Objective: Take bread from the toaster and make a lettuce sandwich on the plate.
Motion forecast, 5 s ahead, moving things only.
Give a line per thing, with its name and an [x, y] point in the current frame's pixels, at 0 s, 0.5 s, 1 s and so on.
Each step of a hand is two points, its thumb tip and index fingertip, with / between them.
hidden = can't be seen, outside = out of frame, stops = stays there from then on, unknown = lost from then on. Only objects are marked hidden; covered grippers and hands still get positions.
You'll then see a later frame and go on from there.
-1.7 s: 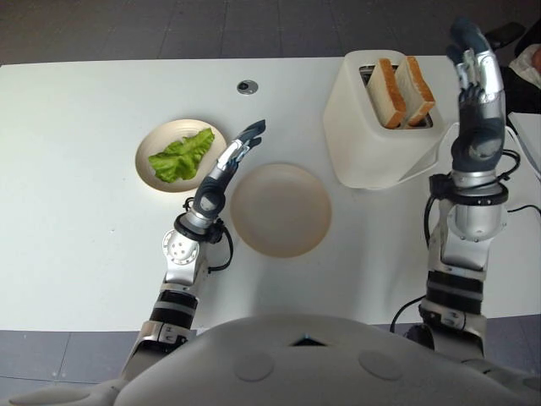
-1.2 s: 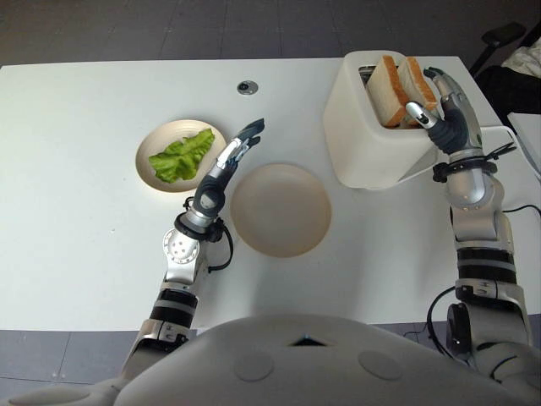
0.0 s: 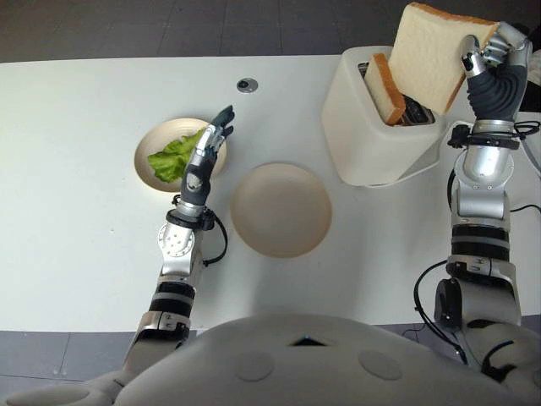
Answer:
slice of white bread: [439, 58] [448, 71] [292, 211] [279, 215] [270, 225] stops
green lettuce leaf: [180, 156] [180, 156] [183, 153] [188, 151] [194, 152] [195, 156] [235, 182] [275, 219] stops
round beige plate: [281, 210] [281, 210] [281, 210] [280, 216] [273, 228] stops
left robot hand: [193, 180]/[231, 107] [202, 155]/[175, 98] [210, 166]/[188, 131] [192, 166]/[184, 145] [214, 168]/[194, 134] [194, 164]/[193, 146] [227, 192]/[233, 172] [266, 238]/[277, 214] [275, 257]/[284, 214] [260, 246]/[282, 184] [258, 239]/[281, 174]
right robot hand: [470, 40]/[489, 41] [517, 43]/[535, 50] [303, 195]/[305, 172] [288, 194]/[291, 173] [306, 202]/[276, 158] [317, 190]/[279, 134] [332, 181]/[290, 117] [342, 178]/[299, 108] [350, 167]/[318, 97] [387, 112]/[409, 35] [384, 109]/[409, 56]

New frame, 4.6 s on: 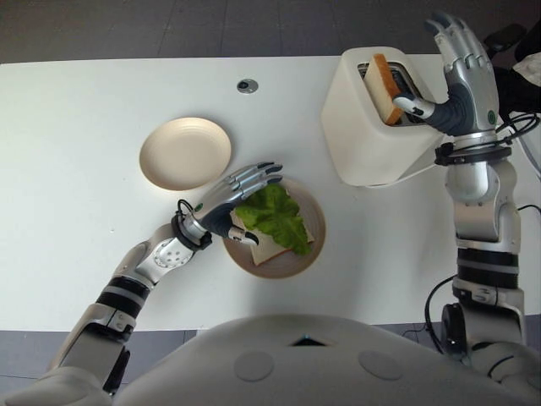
slice of white bread: [273, 228] [273, 228] [273, 228] [273, 228] [273, 228] [273, 226] [274, 219] [275, 222] [274, 217] [269, 189] [265, 162]
slice of white bread: [384, 92] [384, 92] [388, 86] [411, 33] [328, 151] [279, 208] [278, 207] [279, 209] [276, 200] [272, 176] [268, 151]
green lettuce leaf: [274, 217] [274, 216] [274, 216] [274, 216] [274, 216] [274, 216] [274, 208] [274, 210] [272, 206] [268, 181] [264, 157]
round beige plate: [273, 228] [273, 228] [273, 228] [273, 228] [273, 228] [273, 227] [276, 222] [276, 224] [275, 219] [269, 192] [263, 164]
round cream plate: [185, 154] [185, 154] [185, 154] [185, 154] [185, 154] [185, 154] [185, 154] [185, 154] [185, 154] [182, 149] [178, 145]
left robot hand: [257, 244]/[281, 178] [259, 238]/[281, 173] [254, 233]/[273, 173] [231, 210]/[248, 134] [159, 199]/[212, 103] [139, 251]/[245, 148] [263, 287]/[303, 231] [261, 288]/[303, 234] [230, 262]/[253, 246] [239, 230]/[254, 217] [249, 199]/[254, 188]
right robot hand: [394, 101]/[427, 23] [381, 112]/[405, 64] [387, 96]/[401, 71] [455, 24]/[477, 20] [356, 123]/[361, 100] [292, 182]/[298, 169] [287, 189]/[300, 172] [315, 128]/[304, 93] [314, 229]/[303, 218] [296, 228]/[287, 215] [279, 227]/[270, 211]

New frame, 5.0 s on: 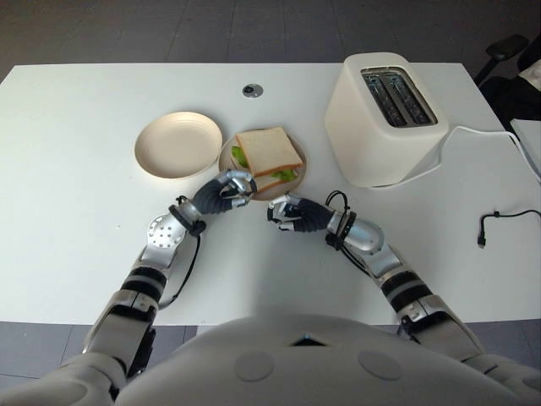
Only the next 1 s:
slice of white bread: [268, 151] [262, 135] [262, 135]
green lettuce leaf: [264, 157] [260, 144] [260, 144]
round beige plate: [263, 164] [258, 150] [258, 150]
left robot hand: [249, 199]/[254, 188] [160, 170]/[199, 89] [168, 185]/[216, 77]
right robot hand: [279, 227]/[270, 211] [368, 152]/[336, 70] [414, 150]/[347, 52]

